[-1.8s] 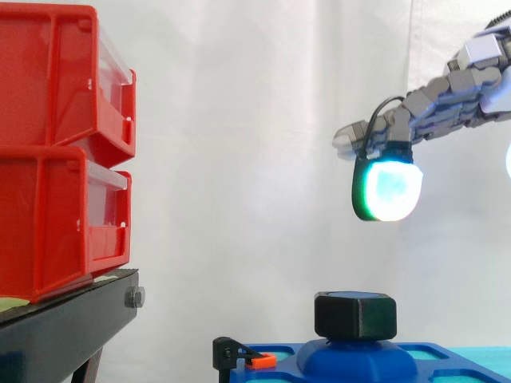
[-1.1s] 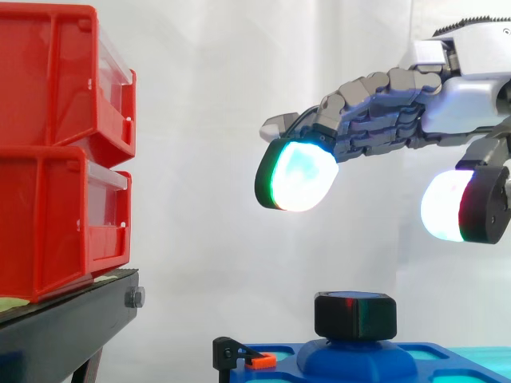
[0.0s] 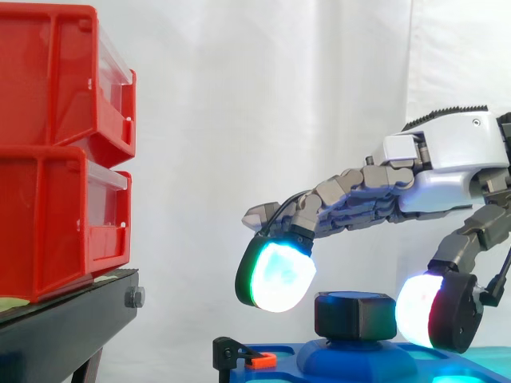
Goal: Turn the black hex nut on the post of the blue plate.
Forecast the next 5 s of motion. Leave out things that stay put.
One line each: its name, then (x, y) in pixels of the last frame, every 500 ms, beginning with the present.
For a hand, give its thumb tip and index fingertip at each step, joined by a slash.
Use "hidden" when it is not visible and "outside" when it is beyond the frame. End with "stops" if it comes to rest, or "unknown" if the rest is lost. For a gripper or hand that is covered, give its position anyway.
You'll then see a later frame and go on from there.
robot hand: (415, 336)/(271, 305) (415, 334)/(273, 303) (414, 333)/(275, 302) (415, 328)/(278, 304) (426, 324)/(285, 306) (443, 323)/(293, 308) (461, 322)/(300, 311) (480, 312)/(323, 310) (499, 298)/(348, 306) (509, 278)/(374, 291) (509, 259)/(381, 274)

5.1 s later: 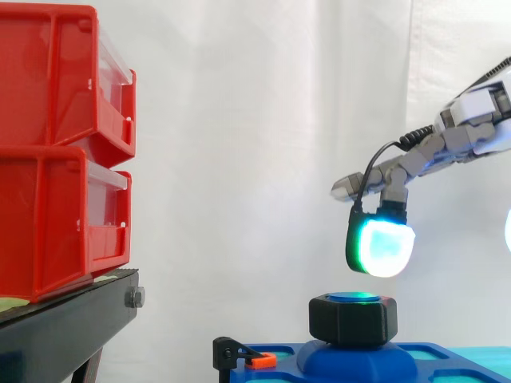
robot hand: (509, 255)/(381, 271) (472, 241)/(324, 225) (451, 270)/(290, 226) (432, 323)/(272, 271) (421, 338)/(264, 291) (414, 345)/(266, 302) (408, 351)/(269, 313) (408, 355)/(271, 318) (408, 354)/(273, 317) (416, 352)/(274, 318) (426, 351)/(276, 319)

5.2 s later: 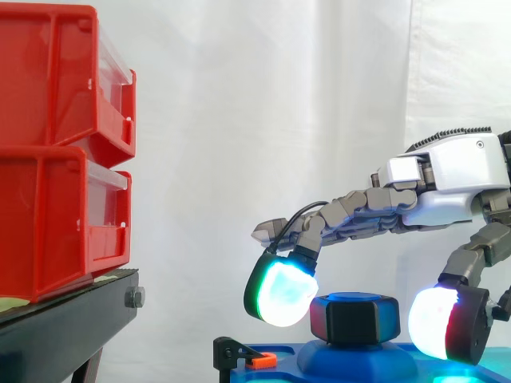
robot hand: (429, 349)/(278, 320) (437, 345)/(282, 318) (450, 336)/(293, 315) (464, 322)/(309, 308) (482, 312)/(325, 300) (498, 306)/(340, 299) (509, 304)/(353, 303) (509, 278)/(374, 289) (509, 255)/(359, 251) (453, 261)/(308, 242) (412, 294)/(273, 265)

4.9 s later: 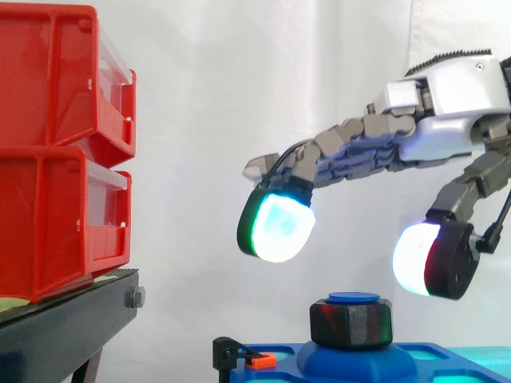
robot hand: (410, 285)/(271, 255) (421, 332)/(279, 302) (418, 326)/(275, 297) (421, 330)/(276, 298) (423, 333)/(277, 300) (419, 333)/(277, 299) (413, 332)/(277, 299) (409, 340)/(276, 312) (408, 355)/(273, 332) (407, 356)/(271, 335) (408, 347)/(265, 318)

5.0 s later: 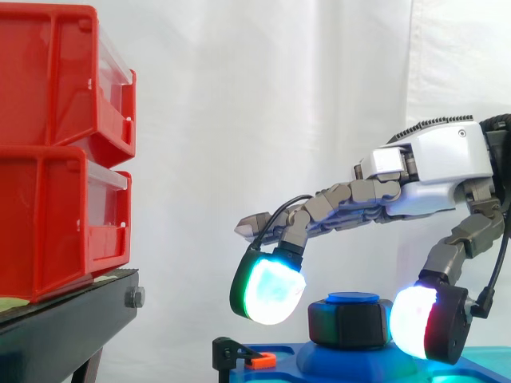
robot hand: (408, 347)/(265, 318) (423, 360)/(274, 331) (429, 357)/(277, 332) (432, 343)/(280, 325) (443, 336)/(291, 321) (455, 331)/(303, 319) (467, 325)/(315, 317) (466, 305)/(317, 299) (448, 274)/(305, 268) (443, 283)/(292, 265) (438, 306)/(277, 279)

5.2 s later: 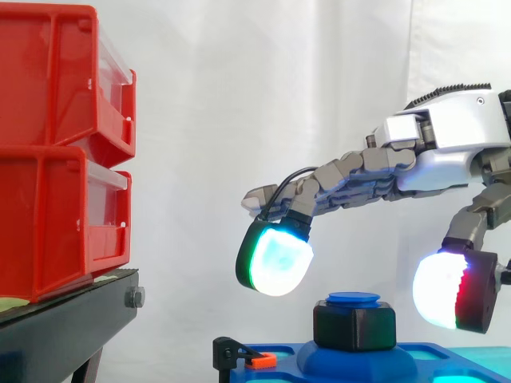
robot hand: (435, 319)/(271, 290) (436, 334)/(271, 304) (439, 350)/(274, 320) (430, 360)/(271, 333) (420, 362)/(268, 338) (417, 359)/(271, 337) (421, 359)/(276, 337) (425, 359)/(279, 338) stops

